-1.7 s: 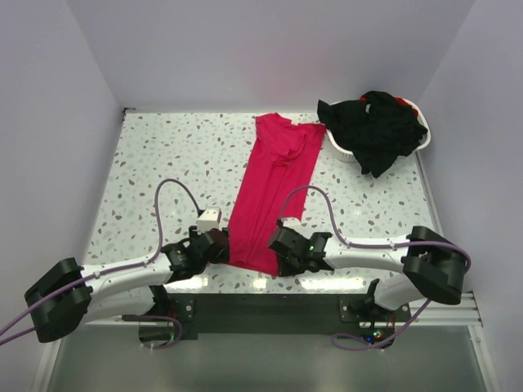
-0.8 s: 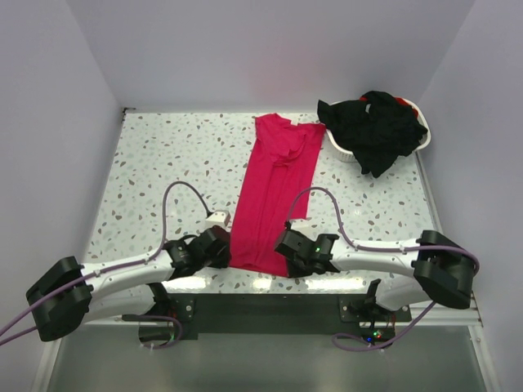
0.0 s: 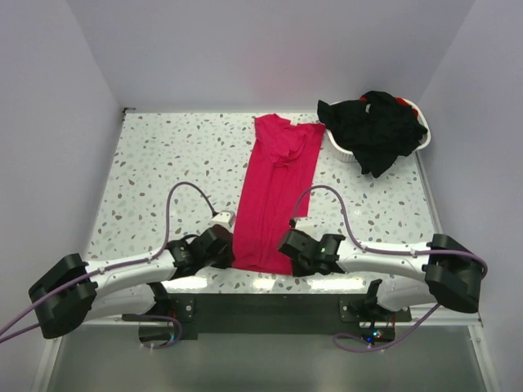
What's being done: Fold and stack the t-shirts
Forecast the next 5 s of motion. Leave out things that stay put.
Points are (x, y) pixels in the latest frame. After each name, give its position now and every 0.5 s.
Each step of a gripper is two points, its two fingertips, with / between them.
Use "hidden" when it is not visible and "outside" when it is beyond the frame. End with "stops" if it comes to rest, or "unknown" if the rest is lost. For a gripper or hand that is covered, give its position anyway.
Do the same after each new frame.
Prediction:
red t-shirt: (275, 194) (278, 185) (280, 177) (281, 171) stops
robot's left gripper: (234, 257)/(234, 257) (242, 239)/(242, 239) (247, 206)/(247, 206) (255, 175)/(255, 175) (256, 163)/(256, 163) (237, 164)/(256, 163) (234, 185)/(250, 186) (239, 195)/(252, 196) (241, 199)/(253, 200) (234, 203)/(248, 204) (240, 203)/(250, 203)
robot's right gripper: (295, 270)/(295, 270) (297, 250)/(297, 250) (300, 216)/(300, 216) (305, 192)/(305, 192) (309, 178)/(309, 178) (300, 161)/(318, 162) (280, 177)/(296, 175) (257, 174)/(271, 171) (255, 163)/(269, 161) (272, 170)/(289, 167) (298, 203)/(311, 202)

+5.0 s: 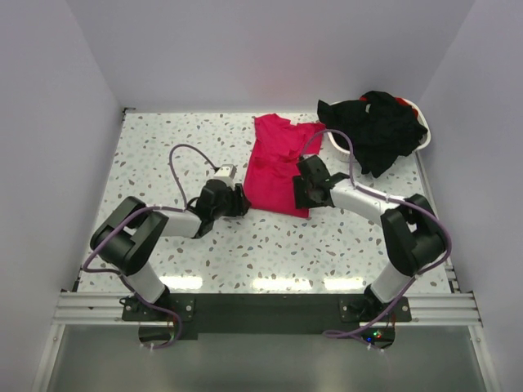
red t-shirt: (282, 167) (282, 167) (281, 175) (279, 191) (277, 206) (277, 207) (277, 207) (274, 217) (272, 223) stops
robot's left gripper: (240, 203)/(250, 203) (243, 202)/(249, 203) (244, 203)/(244, 203) (238, 232)/(238, 232) (224, 243)/(238, 243) (251, 213)/(264, 216) (260, 215)/(271, 219) (254, 227)/(265, 229) (223, 210)/(241, 211) (235, 200)/(252, 202) (244, 199)/(259, 201)
robot's right gripper: (298, 205)/(311, 203) (299, 211)/(307, 210) (302, 215)/(303, 215) (303, 240)/(303, 240) (301, 254)/(315, 252) (287, 221)/(306, 219) (280, 220)/(297, 218) (277, 233)/(293, 231) (258, 195)/(276, 191) (242, 165)/(255, 160) (246, 163)/(256, 160)

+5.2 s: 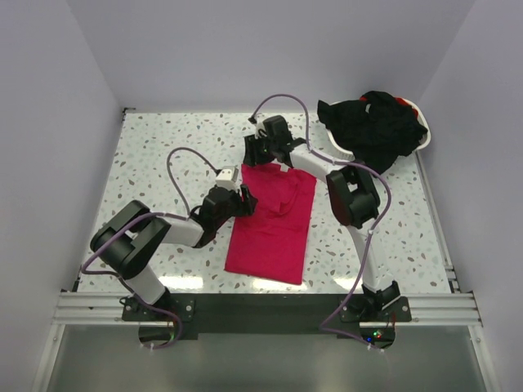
robot's left gripper: (242, 197)/(256, 199) (245, 199)/(259, 200) (244, 200)/(257, 200) (242, 201)/(255, 201) (242, 201)/(254, 201) (243, 202)/(255, 202) (244, 201)/(256, 201) (244, 201)/(256, 201) (243, 202)/(255, 202) (241, 202)/(254, 203) (225, 187)/(245, 187)
robot's right gripper: (244, 162)/(254, 159) (246, 167)/(252, 165) (252, 169)/(252, 169) (260, 164)/(260, 164) (266, 165)/(266, 165) (259, 156)/(267, 154) (241, 162)/(250, 158) (248, 162)/(252, 160) (251, 160)/(251, 160) (250, 157)/(254, 155) (258, 159)/(278, 152)

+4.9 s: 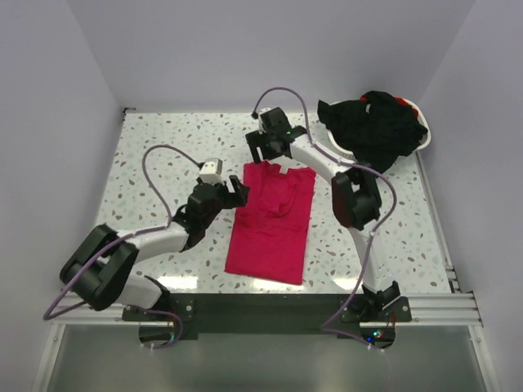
red t-shirt: (272, 224) (272, 224) (272, 224) (272, 224) (272, 224) (272, 224) (272, 224) (273, 223) (275, 217) (279, 203) (279, 198)
robot's left gripper: (227, 187)/(248, 188) (209, 219)/(231, 220) (205, 240)/(227, 242) (206, 245)/(228, 247) (215, 254)/(231, 258) (217, 260)/(230, 264) (226, 262)/(231, 264) (235, 263)/(235, 263) (234, 256)/(234, 256) (245, 229)/(245, 229) (243, 209)/(243, 209)
robot's right gripper: (255, 159)/(274, 152) (279, 213)/(298, 208) (297, 267)/(309, 265) (293, 278)/(304, 276) (292, 282)/(300, 281) (293, 282)/(301, 281) (294, 281)/(298, 280) (299, 280)/(299, 280) (308, 263)/(308, 263) (317, 234)/(317, 234) (316, 204)/(316, 204)

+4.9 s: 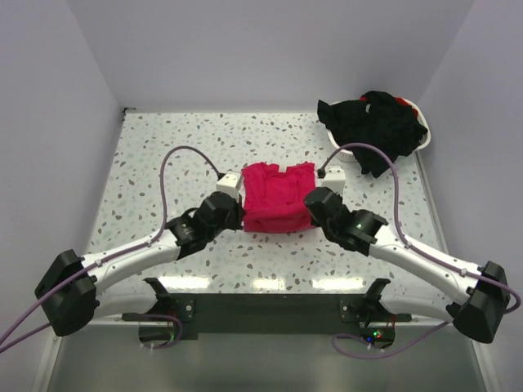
red t-shirt: (279, 198) (280, 194) (281, 191) (281, 188) (281, 188) (281, 188) (281, 188) (280, 187) (278, 186) (234, 170) (189, 160)
robot's left gripper: (244, 211)/(244, 211) (245, 191)/(245, 191) (246, 175)/(246, 175) (237, 167)/(251, 167) (226, 163)/(249, 164) (237, 182)/(256, 183) (240, 184)/(257, 183) (247, 183)/(259, 182) (251, 182)/(251, 182) (213, 164)/(214, 164) (159, 158)/(159, 158)
robot's right gripper: (317, 207)/(317, 207) (316, 177)/(316, 177) (312, 163)/(312, 163) (300, 154)/(314, 153) (288, 153)/(308, 151) (279, 183)/(297, 180) (278, 186)/(295, 184) (276, 187)/(294, 185) (276, 187)/(294, 184) (280, 179)/(299, 176) (280, 179)/(299, 176)

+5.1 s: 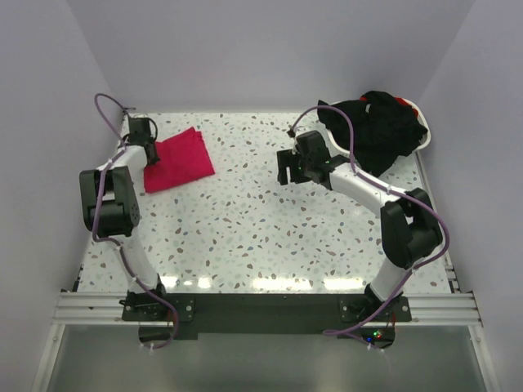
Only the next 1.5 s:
red t-shirt: (177, 162) (162, 164) (155, 165) (151, 165)
robot's left gripper: (147, 161)/(147, 161) (106, 162)/(132, 155) (158, 146)/(188, 141) (184, 159)/(213, 159)
robot's right gripper: (279, 179)/(298, 175) (279, 178)/(299, 174) (292, 174)/(313, 170) (318, 172)/(344, 171)

